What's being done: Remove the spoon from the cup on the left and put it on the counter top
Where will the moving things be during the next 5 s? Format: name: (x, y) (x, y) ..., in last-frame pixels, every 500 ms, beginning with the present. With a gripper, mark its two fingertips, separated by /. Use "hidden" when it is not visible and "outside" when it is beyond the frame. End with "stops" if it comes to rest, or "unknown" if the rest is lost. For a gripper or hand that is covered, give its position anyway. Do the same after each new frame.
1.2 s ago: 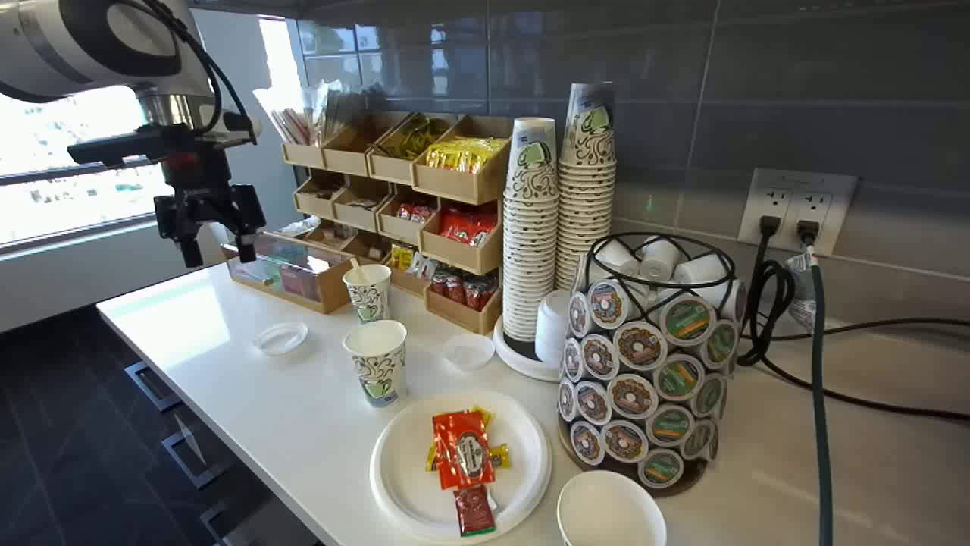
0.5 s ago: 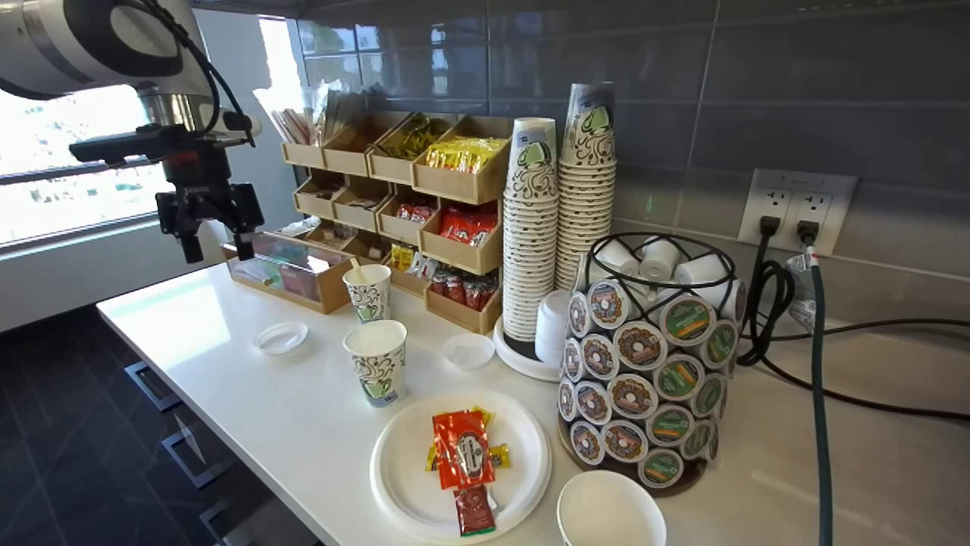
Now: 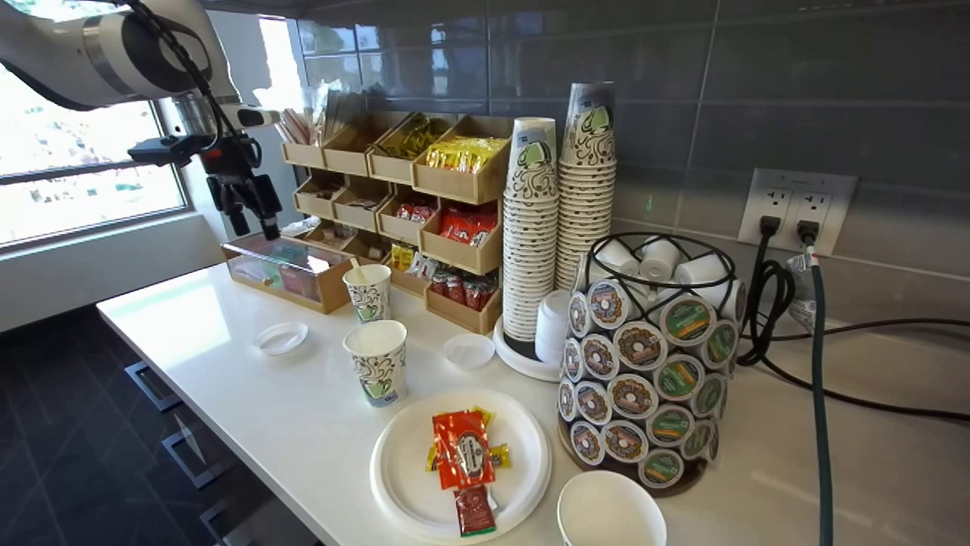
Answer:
cream plastic spoon: (365, 293) (365, 293) (365, 293) (365, 293) (365, 293) (366, 290) (368, 287) (362, 267) (351, 252) (334, 244) (317, 253)
gripper: (275, 239)/(247, 236) (312, 239)/(295, 237) (346, 241)/(331, 241) (359, 254)/(348, 255) (362, 259)/(354, 261) (363, 260)/(361, 260) (365, 257)/(364, 257) (359, 236)/(358, 236) (343, 215)/(343, 215) (324, 201)/(323, 201) (307, 207)/(307, 208)

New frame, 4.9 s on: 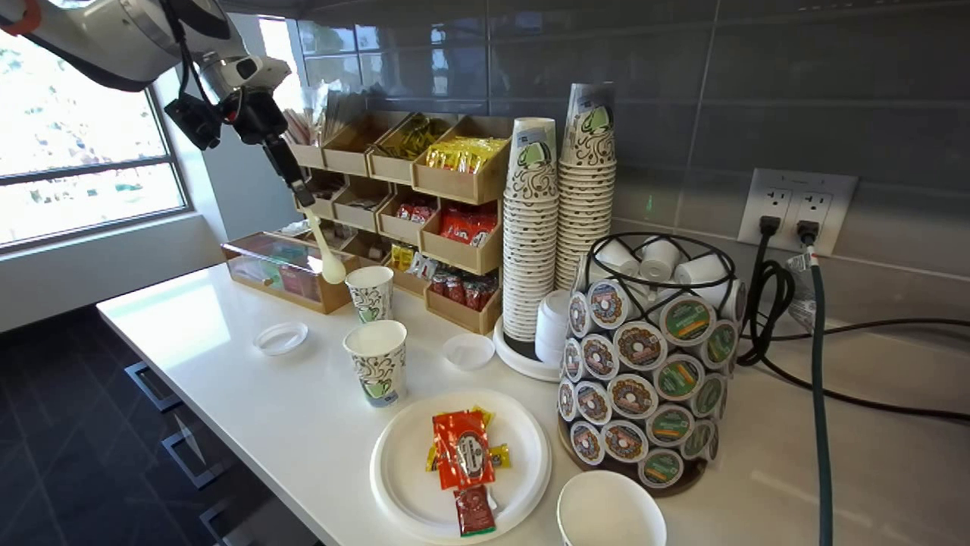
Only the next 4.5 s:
cream plastic spoon: (323, 247) (315, 285) (324, 330) (334, 357) (338, 361) (339, 367) stops
gripper: (312, 204)/(312, 204) (305, 235)/(305, 236) (324, 289)/(324, 290) (336, 310)/(336, 311) (342, 313)/(341, 316) (339, 313)/(336, 321) (334, 307)/(327, 323) (339, 272)/(321, 280) (364, 240)/(334, 242) (356, 234)/(316, 228)

